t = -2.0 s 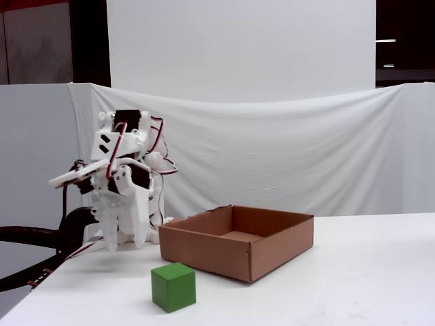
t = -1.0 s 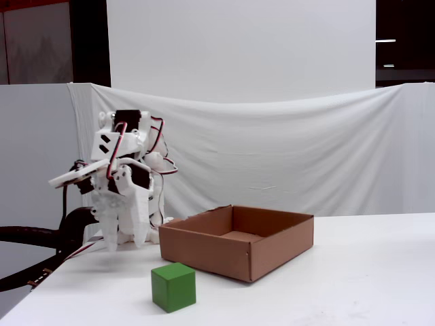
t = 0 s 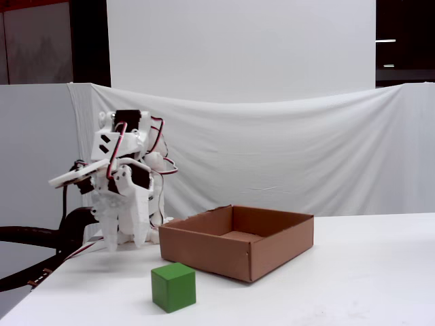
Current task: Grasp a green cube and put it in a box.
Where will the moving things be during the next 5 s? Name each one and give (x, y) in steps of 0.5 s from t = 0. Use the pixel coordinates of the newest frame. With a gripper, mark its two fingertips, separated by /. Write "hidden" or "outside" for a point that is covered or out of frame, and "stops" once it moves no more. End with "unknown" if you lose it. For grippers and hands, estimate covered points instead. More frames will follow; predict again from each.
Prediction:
gripper: (121, 259)/(108, 260) (120, 260)/(104, 261) (116, 256)/(98, 256) (123, 255)/(110, 258) (132, 258)/(124, 263) (142, 268)/(138, 276) (138, 282)/(134, 292) (137, 301)/(135, 313) (143, 316)/outside (146, 317)/outside (149, 316)/(149, 325)

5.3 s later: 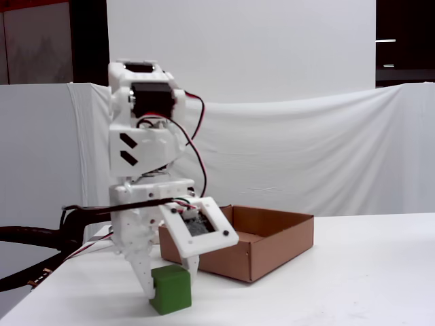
green cube: (170, 289) (185, 243) (224, 199) (247, 204) (237, 220) (241, 231) (243, 239) stops
gripper: (150, 315)/(150, 320) (152, 283)/(152, 287) (208, 214)/(210, 214) (238, 215)/(242, 216) (230, 229)/(234, 231) (234, 245)/(238, 247) (236, 251)/(240, 254) (238, 253)/(246, 258) (195, 222)/(194, 221) (123, 246)/(111, 248) (114, 260)/(101, 261)

